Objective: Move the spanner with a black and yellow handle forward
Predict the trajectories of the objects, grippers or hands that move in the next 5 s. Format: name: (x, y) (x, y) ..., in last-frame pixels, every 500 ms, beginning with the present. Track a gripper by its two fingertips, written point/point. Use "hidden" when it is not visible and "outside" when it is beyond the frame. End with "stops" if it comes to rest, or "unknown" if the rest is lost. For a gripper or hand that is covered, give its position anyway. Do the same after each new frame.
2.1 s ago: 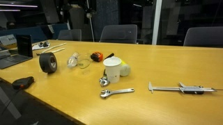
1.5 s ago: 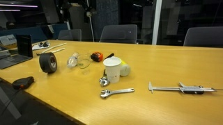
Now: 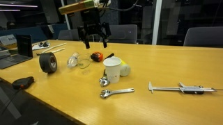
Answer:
spanner with black and yellow handle: (105, 76) (105, 76) (105, 76) (105, 76) (105, 76) (105, 76) (105, 76) (105, 76) (105, 76) (106, 77) (112, 78)
white paper cup: (113, 70) (113, 72) (114, 75) (114, 76) (115, 77) (115, 77) (116, 77) (118, 77) (122, 78) (127, 79) (135, 82)
gripper: (105, 47)/(89, 49) (110, 56)/(94, 58) (113, 60)/(98, 63) (112, 63)/(98, 67) (107, 67)/(92, 68) (104, 71)/(88, 70) (106, 77)/(91, 75) (108, 79)/(93, 77) (109, 80)/(96, 78) (106, 80)/(101, 79) (112, 82)/(106, 81)

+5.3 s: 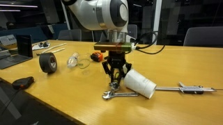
spanner with black and yellow handle: (116, 79) (132, 72) (170, 61) (189, 80) (168, 99) (161, 111) (155, 116) (155, 119) stops
white paper cup: (140, 84) (148, 87) (149, 87) (149, 87) (149, 87) (149, 87) (149, 87) (150, 87) (151, 85) (151, 83) (148, 88)
gripper: (120, 84)/(113, 83) (136, 76)/(128, 76) (177, 64)/(165, 63) (206, 85)/(188, 82) (178, 106)/(168, 100) (160, 121)/(154, 113) outside/(148, 117) outside/(147, 118) (157, 124)/(147, 105) (155, 67)/(139, 64) outside/(100, 11)

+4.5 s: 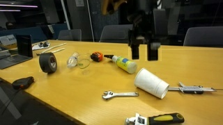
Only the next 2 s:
white paper cup: (151, 83) (148, 89) stops
gripper: (154, 62)/(137, 61) outside/(96, 8) outside outside outside/(2, 14)

